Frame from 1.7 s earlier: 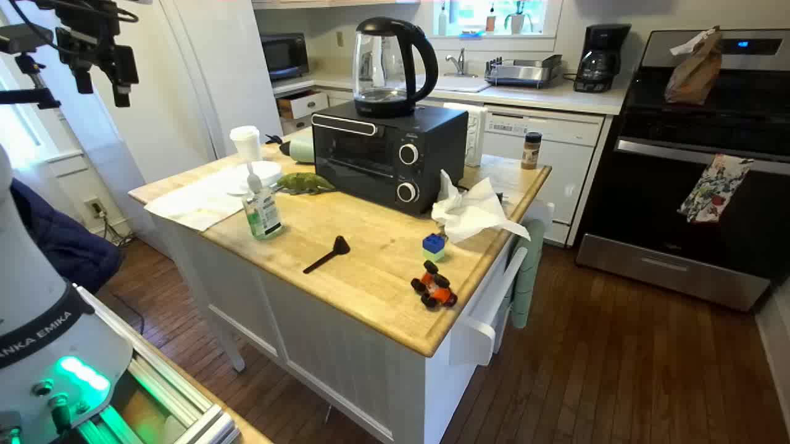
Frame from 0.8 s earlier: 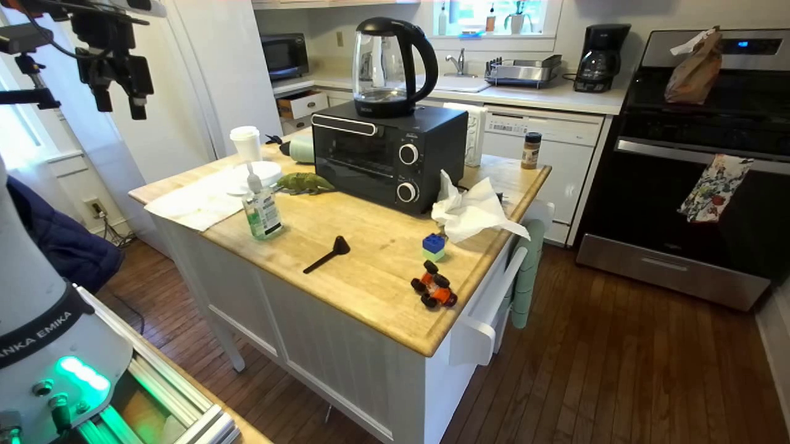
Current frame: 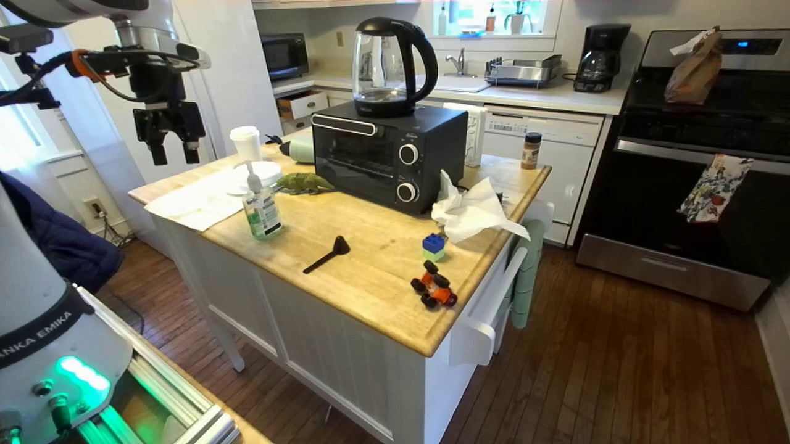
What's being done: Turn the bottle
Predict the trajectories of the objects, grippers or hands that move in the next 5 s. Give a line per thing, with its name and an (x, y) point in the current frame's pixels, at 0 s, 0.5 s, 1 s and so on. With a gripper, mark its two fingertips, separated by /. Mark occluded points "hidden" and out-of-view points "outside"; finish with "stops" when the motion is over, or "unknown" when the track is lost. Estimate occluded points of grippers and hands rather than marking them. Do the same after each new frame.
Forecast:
gripper: (193, 162)/(164, 164) (205, 169)/(177, 169) (208, 172)/(179, 171) (232, 178)/(200, 179) (248, 177)/(218, 178) (256, 178)/(230, 177) (262, 172)/(237, 170) (262, 171)/(247, 169) (265, 168)/(240, 166) (258, 173)/(239, 171) (252, 166)/(246, 166)

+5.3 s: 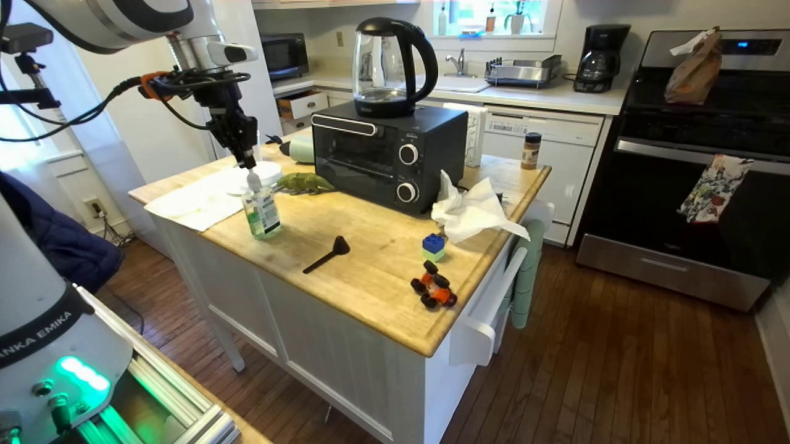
clear hand sanitizer pump bottle: (260, 207) (268, 208) (276, 207) stops
gripper: (252, 166)/(247, 166) (258, 167)/(254, 166) (261, 167)/(259, 166) (261, 168)/(259, 166) (269, 160)/(270, 158) (265, 166)/(270, 164) (266, 168)/(273, 165) (261, 166)/(269, 164) (262, 165)/(269, 162) (261, 171)/(269, 168) (255, 169)/(277, 162)

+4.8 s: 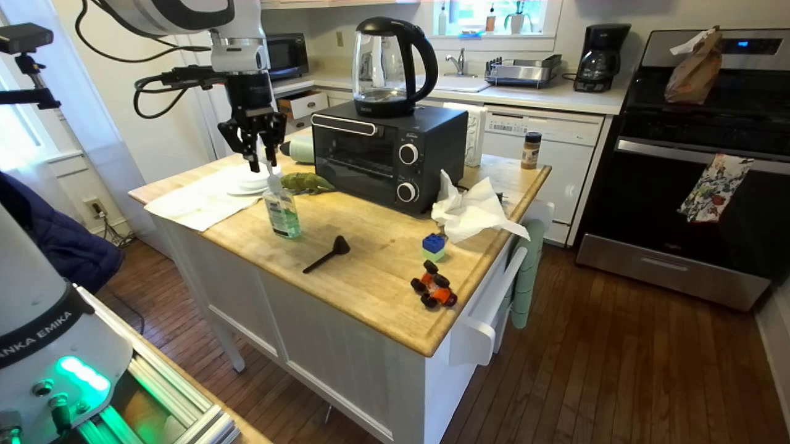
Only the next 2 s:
gripper: (258, 171)/(272, 166) (252, 163)/(283, 152) (264, 149)/(283, 135) (274, 131)/(275, 117) (278, 125)/(261, 112)

